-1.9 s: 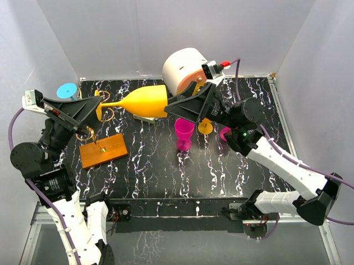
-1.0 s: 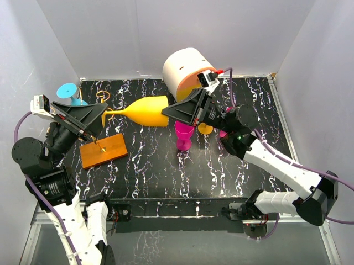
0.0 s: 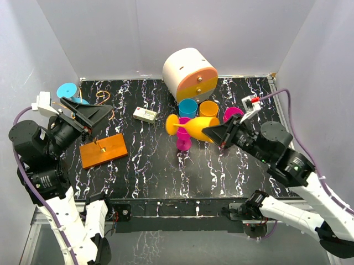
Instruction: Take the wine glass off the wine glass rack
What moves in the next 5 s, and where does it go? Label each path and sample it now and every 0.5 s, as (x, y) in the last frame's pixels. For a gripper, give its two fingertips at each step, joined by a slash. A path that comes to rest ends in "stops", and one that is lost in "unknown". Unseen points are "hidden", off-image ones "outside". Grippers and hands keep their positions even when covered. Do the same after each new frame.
yellow plastic wine glass: (196, 128) (218, 143) (213, 139) (209, 136) (208, 137) (205, 138) stops
robot's left gripper: (108, 118)/(111, 106) (107, 120)/(112, 107) (106, 119)/(111, 108) (106, 120)/(111, 108) (106, 122)/(112, 110) (106, 123)/(112, 111) (104, 122)/(111, 109) (71, 105)/(88, 89) (47, 105)/(65, 85) (45, 99)/(63, 81) (56, 100)/(64, 81)
robot's right gripper: (204, 129)/(204, 129) (219, 150)/(220, 150) (209, 138)/(210, 138) (204, 137)/(204, 137) (202, 137)/(203, 137) (200, 140)/(204, 139) (197, 125)/(214, 120) (205, 144)/(221, 132) (213, 143)/(230, 131) stops

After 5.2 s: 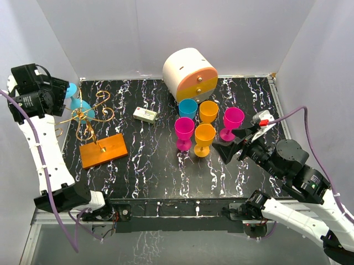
robot's left gripper: (64, 104)/(67, 87) (67, 103)/(68, 89) (68, 102)/(68, 92) (66, 99)/(66, 92) (66, 97)/(65, 95) (66, 96)/(66, 95) (67, 96)/(67, 96) (65, 93)/(65, 93) (69, 89)/(69, 89) stops

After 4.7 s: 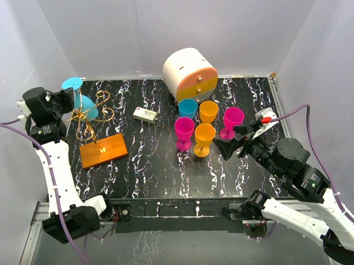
blue plastic wine glass: (81, 99) (76, 100) (70, 103) (66, 103) (68, 91) (63, 50) (83, 3) (124, 71) (151, 122) (150, 133) (156, 135)
robot's left gripper: (71, 89)/(71, 89) (68, 91)/(68, 91) (62, 96)/(62, 96) (58, 92)/(58, 91) (58, 81)/(58, 81) (55, 46)/(54, 45) (68, 13)/(68, 13) (126, 93)/(126, 93) (131, 138)/(131, 139) (126, 152)/(126, 153) (124, 153)/(124, 153)
robot's right gripper: (213, 138)/(232, 127) (214, 138)/(233, 127) (214, 138)/(233, 127) (214, 138)/(233, 126) (214, 137)/(233, 126) (214, 135)/(233, 125) (204, 135)/(222, 126) (188, 134)/(204, 128) (182, 139)/(194, 136) (172, 122)/(172, 119) (176, 123)/(169, 120)

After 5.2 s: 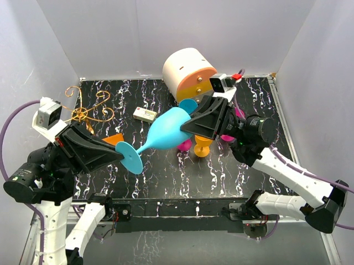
blue plastic wine glass: (160, 135) (181, 127) (228, 113) (249, 123) (241, 135) (233, 140) (231, 142) stops
robot's left gripper: (124, 151)/(124, 151) (131, 125)/(128, 134) (123, 121)/(130, 125) (124, 120)/(132, 122) (124, 124)/(131, 125) (123, 127)/(131, 129) (121, 126)/(130, 127) (98, 105)/(115, 100) (68, 94)/(91, 88) (63, 96)/(87, 90) (64, 96)/(88, 91)
robot's right gripper: (180, 126)/(177, 125) (190, 123)/(190, 123) (229, 110)/(230, 110) (235, 124)/(236, 124) (230, 136)/(231, 136) (225, 136)/(225, 136) (222, 137)/(227, 137) (217, 112)/(240, 113) (248, 88)/(275, 86) (241, 85)/(267, 84) (242, 85)/(269, 83)

